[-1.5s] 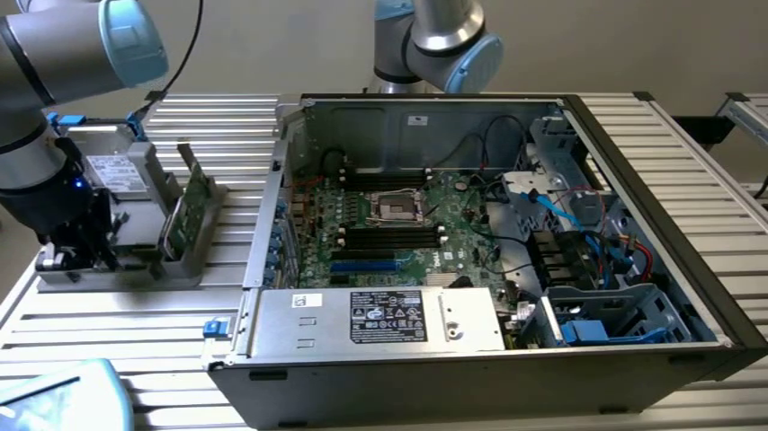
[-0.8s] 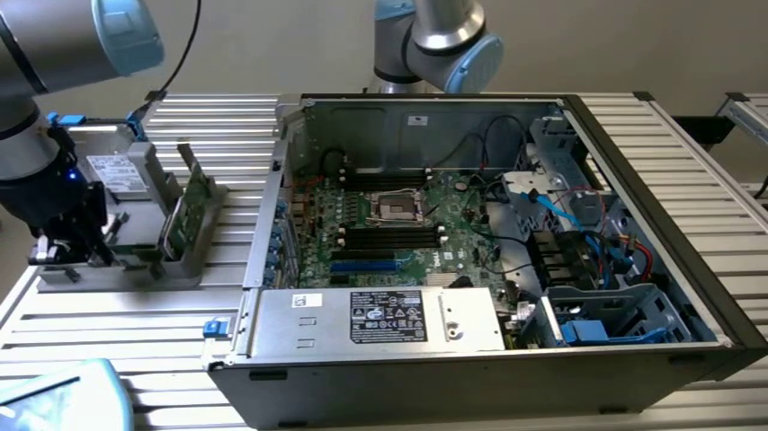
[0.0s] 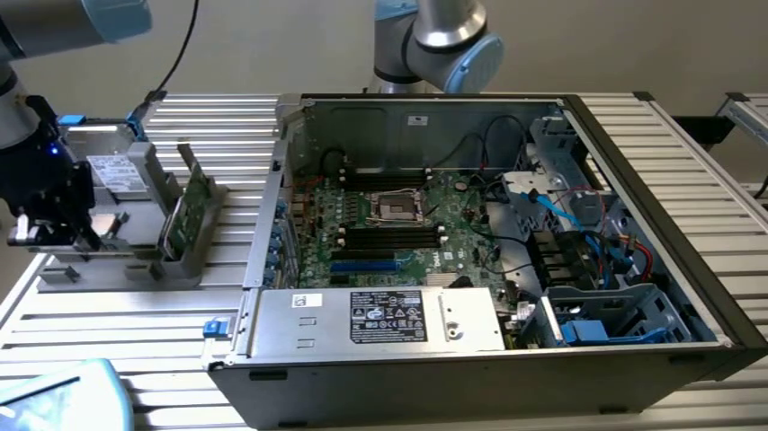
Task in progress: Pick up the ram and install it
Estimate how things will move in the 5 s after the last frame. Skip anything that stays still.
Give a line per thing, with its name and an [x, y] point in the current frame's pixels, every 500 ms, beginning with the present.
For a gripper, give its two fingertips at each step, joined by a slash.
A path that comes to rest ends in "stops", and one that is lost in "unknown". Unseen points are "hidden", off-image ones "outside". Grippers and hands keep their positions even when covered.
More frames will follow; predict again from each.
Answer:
green RAM stick: [85, 250] [81, 238] [77, 226] [79, 218] [85, 212] [92, 206] [103, 200] [116, 194] [129, 188] [141, 182] [150, 173]
gripper: [90, 246]/[89, 248] [84, 234]/[83, 236] [87, 224]/[86, 226] [91, 215]/[90, 218] [98, 209]/[97, 211] [108, 203]/[107, 206] [120, 199]/[119, 201] [133, 194]/[132, 197] [147, 189]/[146, 192] [159, 182]/[158, 185] [169, 172]/[168, 175]

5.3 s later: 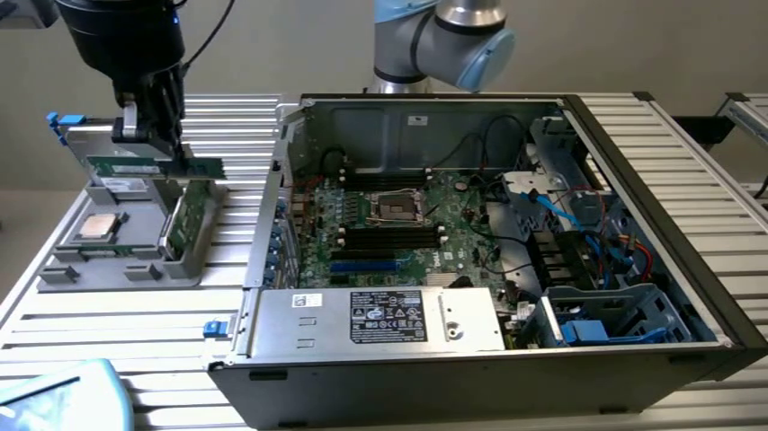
green RAM stick: [156, 168] [174, 162] [193, 157] [215, 156] [236, 154] [259, 152] [282, 150] [303, 148] [325, 146] [345, 145] [363, 143]
gripper: [176, 167]/[176, 169] [191, 158]/[190, 161] [212, 157]/[212, 159] [234, 155]/[233, 157] [256, 153]/[256, 156] [277, 151]/[277, 154] [299, 149]/[299, 152] [320, 148]/[320, 150] [341, 146]/[341, 149] [360, 144]/[360, 147] [378, 143]/[378, 145]

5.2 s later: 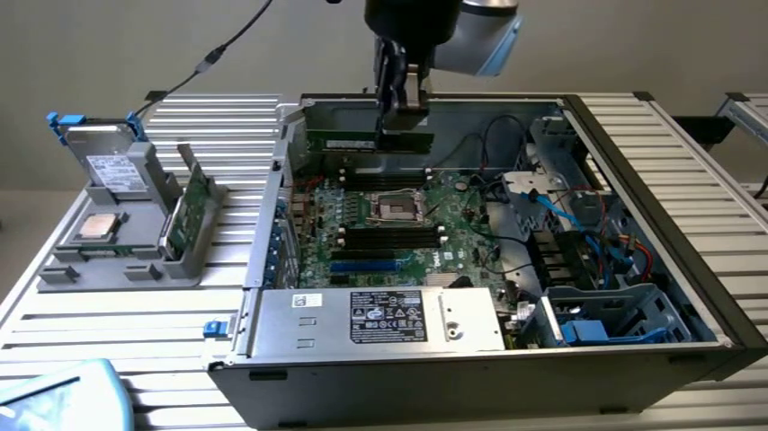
green RAM stick: [371, 142] [384, 141] [396, 139] [409, 137] [412, 138] [411, 143] [408, 150] stops
gripper: [384, 142]/[385, 144] [402, 140]/[402, 142] [417, 137]/[417, 139] [426, 135]/[426, 137] [425, 137]/[426, 139] [425, 141]/[426, 144] [422, 148]/[423, 151] [419, 151]/[419, 153] stops

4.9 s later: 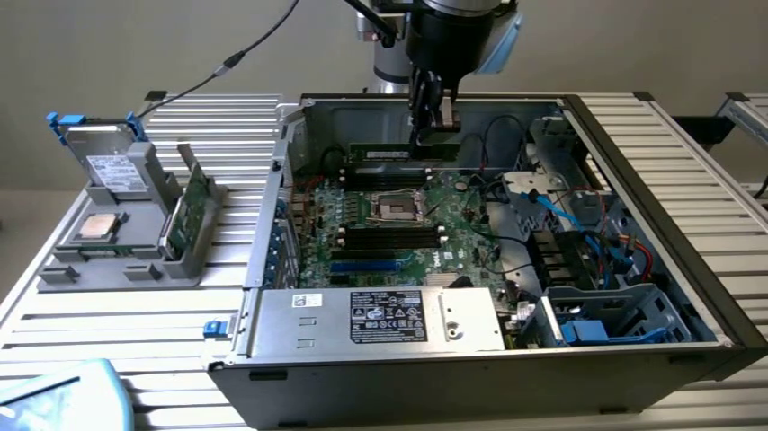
green RAM stick: [404, 153] [404, 153] [403, 157] [402, 162] [401, 168] [400, 174] [398, 180] [397, 186] [397, 192] [396, 197] [396, 202]
gripper: [417, 152]/[418, 154] [417, 152]/[418, 154] [417, 154]/[417, 156] [416, 160]/[417, 162] [415, 166]/[416, 168] [415, 172]/[415, 174] [412, 178]/[413, 180] [410, 184]/[411, 186] [410, 190]/[410, 193] [409, 196]/[410, 198] [409, 201]/[409, 203]

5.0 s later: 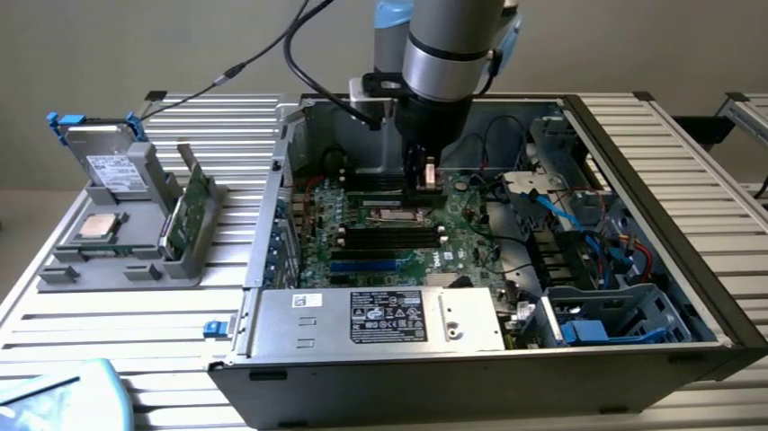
green RAM stick: [396, 202] [396, 206] [396, 210] [395, 215] [394, 219] [393, 224] [392, 226] stops
gripper: [409, 201]/[409, 203] [408, 206]/[409, 208] [408, 210]/[409, 212] [408, 215]/[409, 217] [407, 220]/[407, 222] [405, 224]/[405, 226] [405, 225]/[405, 227] stops

